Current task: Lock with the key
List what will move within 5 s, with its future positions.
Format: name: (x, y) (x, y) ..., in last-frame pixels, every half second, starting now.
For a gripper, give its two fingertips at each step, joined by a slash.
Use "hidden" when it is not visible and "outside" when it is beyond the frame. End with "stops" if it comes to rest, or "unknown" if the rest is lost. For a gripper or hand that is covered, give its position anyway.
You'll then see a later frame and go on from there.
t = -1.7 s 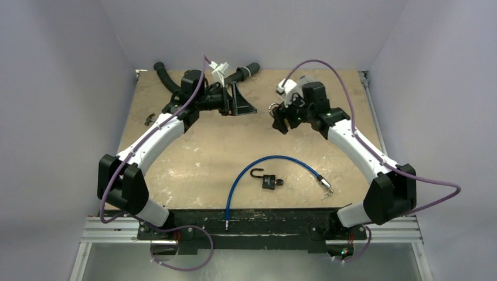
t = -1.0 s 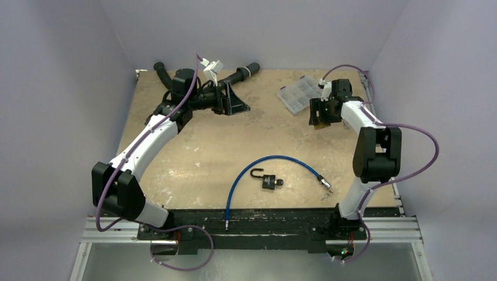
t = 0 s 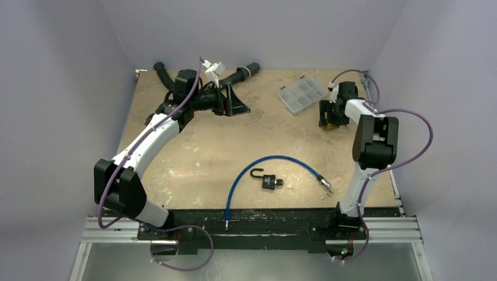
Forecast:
black padlock: (265, 179) (265, 179) (265, 179) (265, 179) (265, 179) (265, 179) (265, 179) (266, 179) (266, 179) (260, 165) (253, 154)
robot's left gripper: (239, 108)/(249, 110) (238, 109)/(250, 110) (234, 108)/(247, 112) (213, 101)/(228, 107) (209, 108)/(223, 114) (208, 108)/(223, 114) (208, 109)/(223, 114) (208, 109)/(223, 114) (209, 110)/(224, 116) (211, 125)/(221, 143) (229, 144)/(229, 163)
robot's right gripper: (321, 124)/(335, 124) (321, 122)/(339, 121) (321, 113)/(340, 113) (311, 104)/(331, 96) (278, 162)/(286, 142) (274, 186)/(277, 165) (269, 189)/(271, 168) (268, 191)/(269, 173) (270, 189)/(271, 175) (265, 176)/(266, 161) (257, 168)/(258, 152)

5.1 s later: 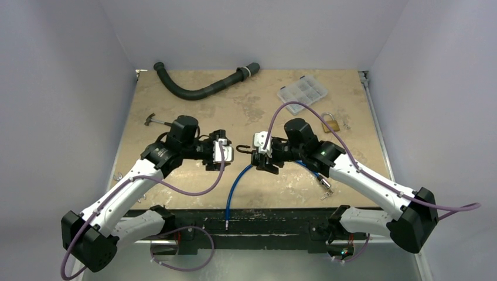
black padlock: (252, 153) (252, 156) (250, 156) (249, 154) (250, 152) (251, 153) (251, 154) (249, 152) (249, 126) stops
black-headed key: hidden hidden hidden (264, 155) (266, 154) hidden hidden hidden (268, 125) hidden hidden
robot's left gripper: (231, 144)/(231, 163) (241, 148)/(241, 154) (239, 151)/(239, 152) (236, 155)/(236, 156) (238, 150)/(238, 150) (240, 150)/(240, 151) (240, 151)/(240, 152) (239, 147)/(239, 147) (237, 125)/(237, 126) (241, 121)/(241, 121) (241, 121)/(241, 121)
robot's right gripper: (256, 167)/(257, 151) (255, 169)/(255, 153) (251, 168)/(256, 144) (249, 163)/(256, 139) (250, 167)/(255, 143) (251, 170)/(252, 147) (251, 162)/(251, 154) (249, 166)/(251, 148) (252, 142)/(253, 126) (251, 137)/(251, 127) (251, 135)/(251, 129)

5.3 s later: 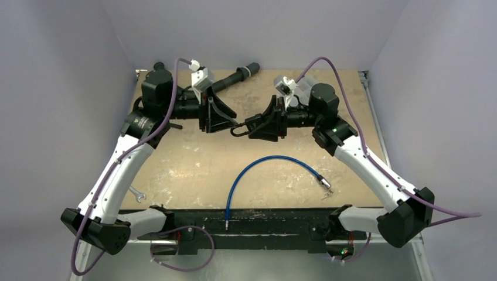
black padlock: (249, 126) (249, 121) (250, 118) (251, 123) (252, 126) (253, 126) (254, 125) (256, 115) (257, 109) stops
robot's left gripper: (236, 116)/(238, 123) (229, 121)/(232, 134) (240, 120)/(240, 124) (239, 130)/(239, 131) (240, 130)/(240, 131) (242, 130)/(242, 131) (244, 131)/(244, 131) (237, 102)/(238, 109) (237, 99)/(238, 106) (246, 109)/(246, 110) (250, 111)/(250, 111)
robot's right gripper: (250, 135)/(250, 129) (249, 130)/(249, 123) (248, 128)/(248, 121) (249, 134)/(248, 121) (249, 135)/(249, 122) (248, 135)/(248, 126) (248, 135)/(248, 128) (256, 117)/(257, 113) stops

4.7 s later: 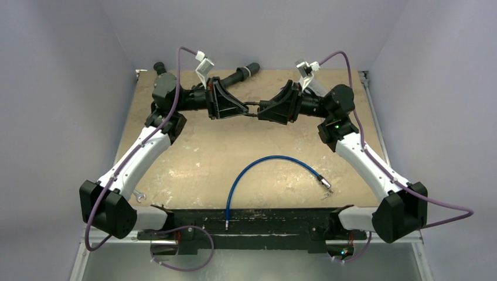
robot's right gripper: (258, 115)/(258, 111) (257, 116)/(257, 112) (257, 116)/(256, 111) (256, 116)/(256, 111) (255, 113)/(254, 108) (254, 111)/(253, 106) (252, 116)/(252, 111) (254, 122)/(253, 112) (266, 120)/(266, 113) (271, 120)/(270, 116) (271, 120)/(271, 118)

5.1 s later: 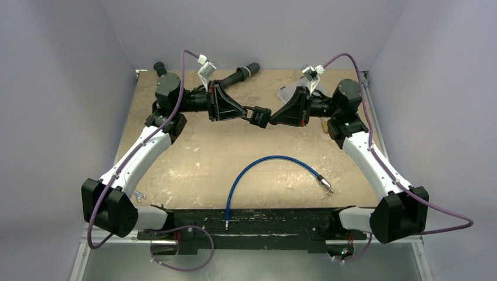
black padlock: (256, 116) (253, 111) (248, 104) (245, 107) (244, 110) (244, 111) (244, 112) (245, 116) (246, 123) (253, 128) (256, 128)
black-headed key: (271, 120) (274, 118) (287, 114) (302, 119) (309, 128) (309, 130) (309, 130) (309, 130) (309, 130) hidden hidden
robot's left gripper: (247, 112)/(247, 113) (244, 109)/(244, 109) (238, 100)/(238, 100) (237, 107)/(237, 107) (236, 108)/(237, 108) (236, 108)/(237, 109) (237, 109)/(237, 109) (239, 115)/(240, 116) (239, 122)/(240, 122) (249, 126)/(249, 126) (251, 125)/(251, 125)
robot's right gripper: (272, 120)/(271, 119) (276, 119)/(276, 118) (291, 114)/(292, 114) (304, 114)/(305, 114) (308, 130)/(309, 130) (309, 127)/(310, 127) (303, 127)/(315, 128) (299, 109)/(317, 104) (274, 123)/(287, 105) (256, 139)/(264, 114) (254, 140)/(262, 116)

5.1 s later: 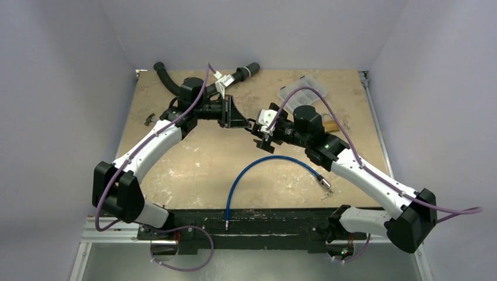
black padlock: (256, 128) (261, 127) (279, 125) (286, 128) (291, 130) stops
robot's left gripper: (251, 125)/(251, 125) (251, 124)/(252, 124) (230, 100)/(241, 105) (224, 98)/(238, 103) (221, 100)/(236, 105) (221, 100)/(236, 106) (219, 99)/(235, 106) (212, 99)/(229, 108) (210, 103)/(226, 115) stops
robot's right gripper: (254, 139)/(262, 116) (254, 135)/(260, 120) (277, 133)/(287, 124) (284, 126)/(296, 124) (285, 131)/(296, 129) (284, 129)/(298, 128) (280, 116)/(299, 114) (287, 120)/(305, 106) (298, 157)/(308, 147) (304, 169)/(312, 160) (306, 169)/(309, 166)

